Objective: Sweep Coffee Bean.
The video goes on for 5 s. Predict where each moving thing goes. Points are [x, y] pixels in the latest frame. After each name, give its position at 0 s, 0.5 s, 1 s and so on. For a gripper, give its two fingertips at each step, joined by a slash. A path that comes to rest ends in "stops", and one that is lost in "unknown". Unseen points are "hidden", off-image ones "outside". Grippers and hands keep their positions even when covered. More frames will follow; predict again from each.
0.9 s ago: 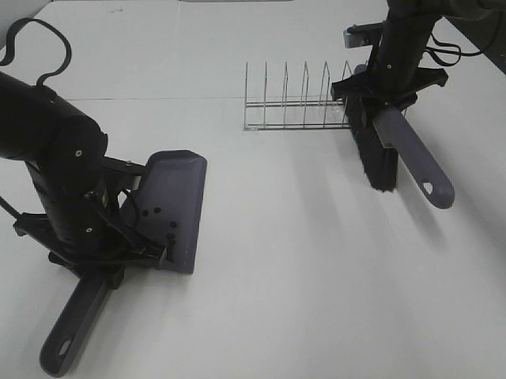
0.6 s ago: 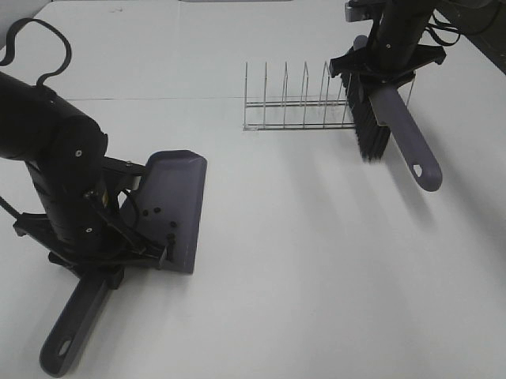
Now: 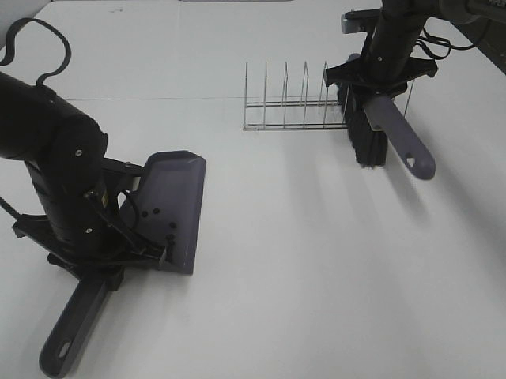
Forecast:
purple-gray dustpan: [137, 245] [136, 243] [132, 213] [166, 181] [174, 206] stops
dark coffee beans: [162, 239] [162, 237] [154, 206] [185, 176] [194, 201] stops
left gripper: [86, 282]/[115, 288] [86, 280]/[115, 286] [86, 253]/[115, 257] [123, 219]/[150, 223] [128, 236]/[160, 240] [116, 216]/[171, 219] outside outside outside outside outside
right gripper: [360, 108]/[388, 104] [350, 85]/[406, 84] [365, 68]/[429, 60] [379, 78]/[448, 70] [388, 79]/[459, 72] [388, 78]/[461, 73] [438, 133]/[483, 128] [488, 187]/[504, 183] outside outside outside

